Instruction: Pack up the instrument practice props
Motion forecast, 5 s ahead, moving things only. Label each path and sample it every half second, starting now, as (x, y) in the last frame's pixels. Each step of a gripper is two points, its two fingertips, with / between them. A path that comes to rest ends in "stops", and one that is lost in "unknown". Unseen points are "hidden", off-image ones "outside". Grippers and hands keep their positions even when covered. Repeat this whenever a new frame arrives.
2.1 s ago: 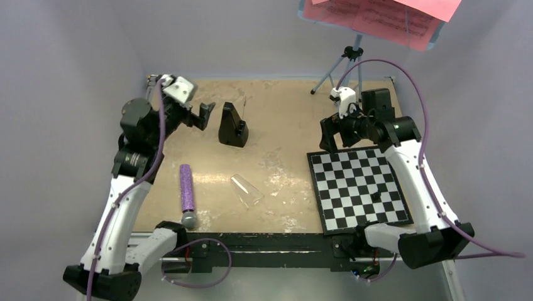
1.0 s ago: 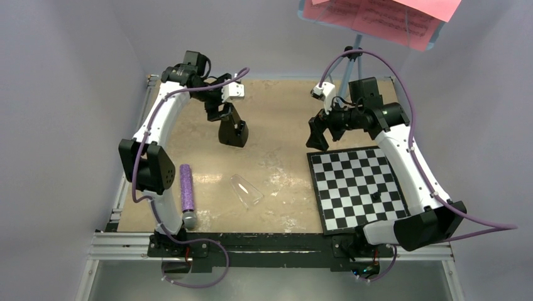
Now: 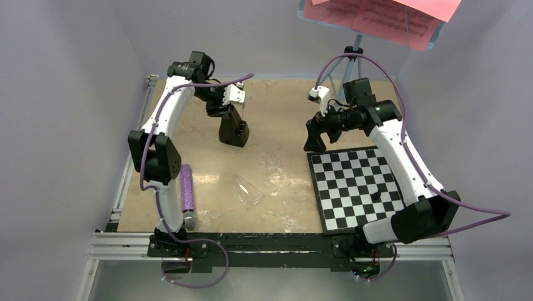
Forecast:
black metronome: (233, 127) (242, 135) (253, 151) (259, 158) (262, 155) stops
robot's left gripper: (232, 105)/(230, 118) (242, 112)/(241, 123) (257, 130)/(254, 141) (258, 137)/(255, 148) (264, 133)/(263, 144) (264, 133)/(262, 145) (263, 134)/(261, 145) (262, 133)/(261, 144) (262, 132)/(261, 143) (263, 130)/(262, 142) (263, 127)/(264, 139)
robot's right gripper: (305, 149)/(317, 132) (304, 147)/(315, 131) (305, 155)/(312, 138) (287, 161)/(288, 150) (274, 146)/(280, 137) (275, 143)/(278, 139) (272, 143)/(273, 140) (270, 144)/(271, 142) (268, 144)/(269, 143) (268, 145)/(268, 143) (271, 147)/(273, 139)

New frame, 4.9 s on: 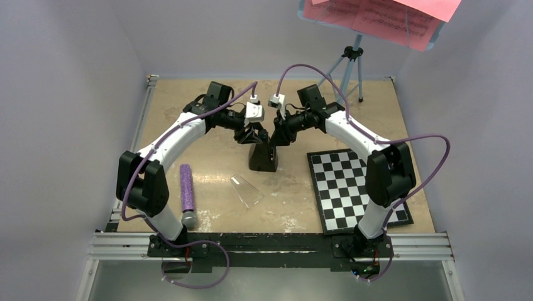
robot's left gripper: (263, 130)/(263, 141) (260, 117)/(264, 139) (245, 123)/(250, 150) (224, 151)/(231, 173) (192, 124)/(215, 139) (136, 139)/(168, 136) (136, 149)/(168, 145) (146, 148)/(177, 146) (152, 147)/(181, 146) (157, 148)/(185, 148) (159, 149)/(187, 149)
robot's right gripper: (269, 146)/(270, 142) (285, 146)/(288, 134) (308, 141)/(318, 125) (308, 150)/(322, 130) (268, 164)/(272, 143) (230, 197)/(239, 174) (229, 191)/(242, 173) (231, 188)/(243, 172) (233, 187)/(244, 173) stops

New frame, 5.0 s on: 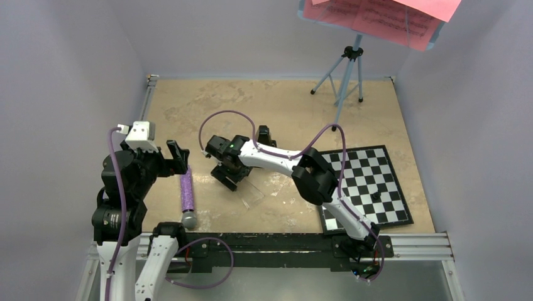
robot's right gripper: (236, 189)/(247, 175) (239, 191)/(250, 177) (242, 193)/(253, 178) stops

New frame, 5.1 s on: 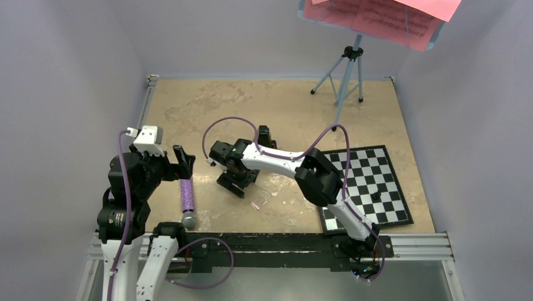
black metronome: (264, 150) (264, 150) (264, 150) (264, 150) (264, 150) (264, 150) (264, 150) (263, 150) (260, 150) (252, 158) (246, 167)
clear plastic metronome cover: (254, 192) (251, 188) (248, 183) (280, 153) (295, 134) (301, 133) (298, 131) (291, 145) (269, 153) (265, 145) (259, 151)
robot's left gripper: (167, 154)/(194, 156) (167, 154)/(194, 156) (170, 153)/(197, 160) (210, 141)/(220, 169) (245, 121)/(248, 145) (260, 118)/(261, 138) (265, 122)/(263, 139) (266, 129)/(265, 140) (260, 129)/(259, 140) (248, 143)/(242, 154) (245, 148)/(240, 159)
robot's right gripper: (243, 196)/(254, 181) (245, 193)/(252, 184) (236, 185)/(242, 173) (286, 133)/(295, 118) (291, 127)/(297, 110) (294, 134)/(300, 119) (293, 132)/(298, 119) (285, 142)/(287, 130) (268, 157)/(268, 143) (262, 144)/(264, 130) (253, 155)/(255, 141)

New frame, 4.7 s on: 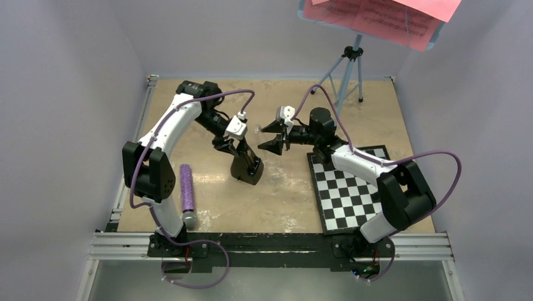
clear plastic metronome cover: (263, 143) (254, 158) (252, 160) stops
robot's right gripper: (258, 146)/(260, 132) (250, 156)/(253, 142) (248, 160)/(251, 146) (247, 163)/(250, 150) stops

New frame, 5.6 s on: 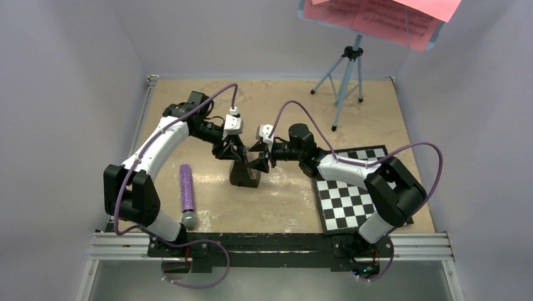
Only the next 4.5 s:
clear plastic metronome cover: (251, 163) (251, 166) (251, 167) (251, 167) (251, 167) (250, 168) (250, 168) (250, 168) (250, 167) (258, 155)
robot's left gripper: (244, 149)/(243, 160) (245, 154)/(244, 175) (227, 152)/(231, 177) (232, 158)/(232, 158) (235, 153)/(235, 153) (217, 144)/(226, 151) (200, 152)/(216, 161) (197, 155)/(214, 163) (196, 156)/(213, 165) (207, 164)/(224, 176)
robot's right gripper: (246, 165)/(248, 152) (250, 173)/(254, 151) (249, 160)/(250, 136) (259, 154)/(259, 153) (251, 156)/(251, 156) (257, 164)/(261, 142) (239, 157)/(242, 135) (236, 160)/(241, 141) (235, 159)/(237, 150) (250, 137)/(257, 132)

